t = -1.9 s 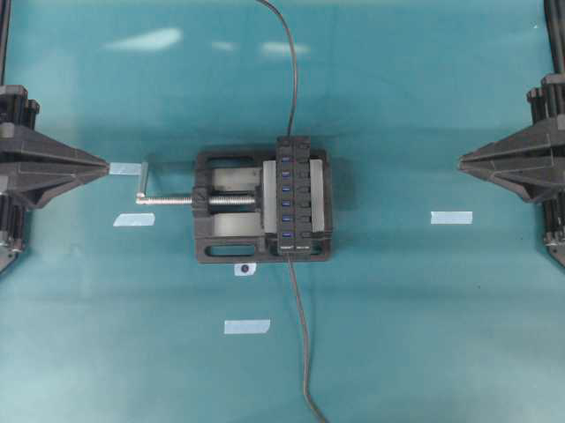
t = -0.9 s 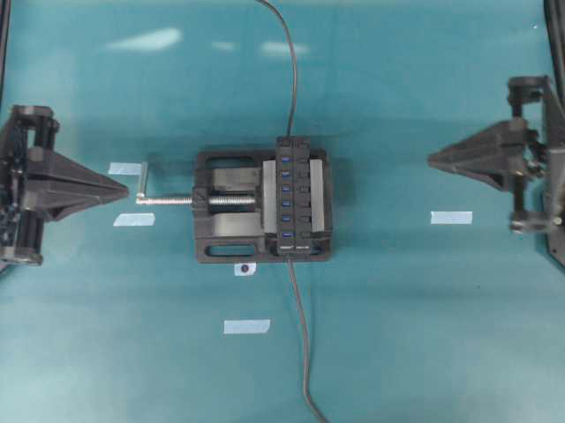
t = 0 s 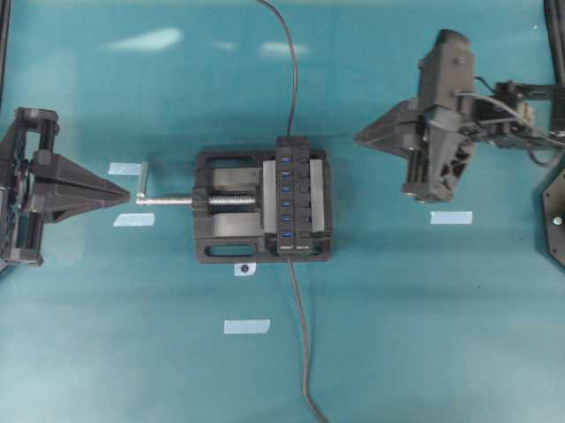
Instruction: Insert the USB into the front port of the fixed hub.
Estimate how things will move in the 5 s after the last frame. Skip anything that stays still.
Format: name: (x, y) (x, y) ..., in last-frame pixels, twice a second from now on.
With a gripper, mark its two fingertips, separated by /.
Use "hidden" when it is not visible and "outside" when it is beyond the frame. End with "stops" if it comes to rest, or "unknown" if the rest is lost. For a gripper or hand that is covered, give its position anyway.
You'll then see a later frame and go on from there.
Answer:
black USB plug: (286, 143) (286, 143) (286, 143) (286, 143) (286, 143) (286, 143) (286, 143) (286, 143) (286, 142) (286, 152) (289, 180)
robot's left gripper: (122, 188)/(122, 190) (122, 188)/(122, 191) (123, 189)/(123, 191) (121, 189)/(121, 192) (121, 188)/(121, 191) (119, 188)/(118, 190) (117, 187)/(116, 190) (117, 187)/(116, 190) (116, 187)/(116, 189) (111, 185)/(111, 188) (111, 188)/(110, 191)
robot's right gripper: (359, 137)/(359, 137) (336, 134)/(336, 134) (309, 135)/(309, 135) (300, 130)/(300, 129) (296, 156)/(300, 111) (286, 156)/(290, 112) (284, 156)/(288, 114) (283, 140)/(284, 129) (282, 143)/(282, 136) (284, 153)/(285, 146) (286, 180)/(286, 172)

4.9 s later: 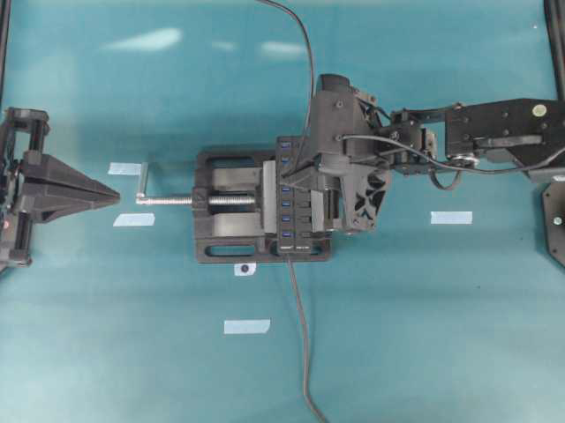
black USB plug: (289, 175) (289, 196) (289, 215) (289, 222) (289, 227) (287, 229) stops
robot's right gripper: (286, 178)/(286, 170) (285, 194)/(286, 186) (285, 215)/(285, 207) (286, 223)/(285, 216) (286, 226)/(286, 219) (284, 230)/(284, 223) (284, 232)/(284, 225) (284, 232)/(283, 225) (284, 233)/(284, 226) (285, 234)/(285, 227) (288, 236)/(288, 229)

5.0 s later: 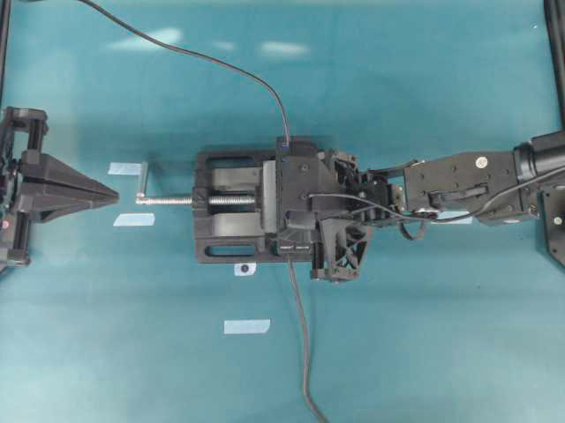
robot's right gripper: (287, 236)/(287, 229) (293, 237)/(293, 230) (291, 237)/(291, 230) (288, 246)/(288, 223) (278, 249)/(280, 204) (284, 245)/(286, 199) (303, 243)/(305, 197) (315, 242)/(316, 195) (315, 247)/(316, 200) (318, 249)/(318, 202) (320, 250)/(320, 204)

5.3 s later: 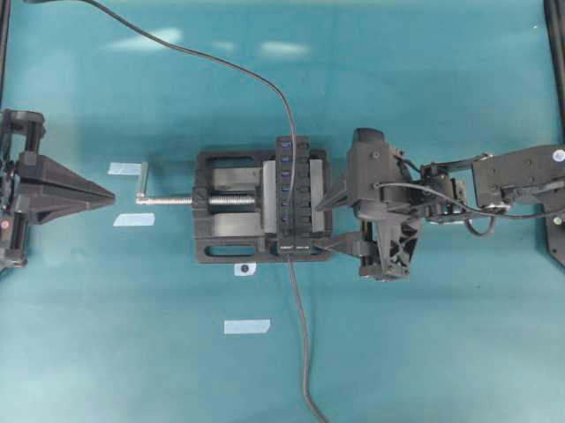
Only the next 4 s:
robot's left gripper: (106, 189)/(105, 192) (105, 190)/(105, 192) (92, 187)/(91, 189) stops

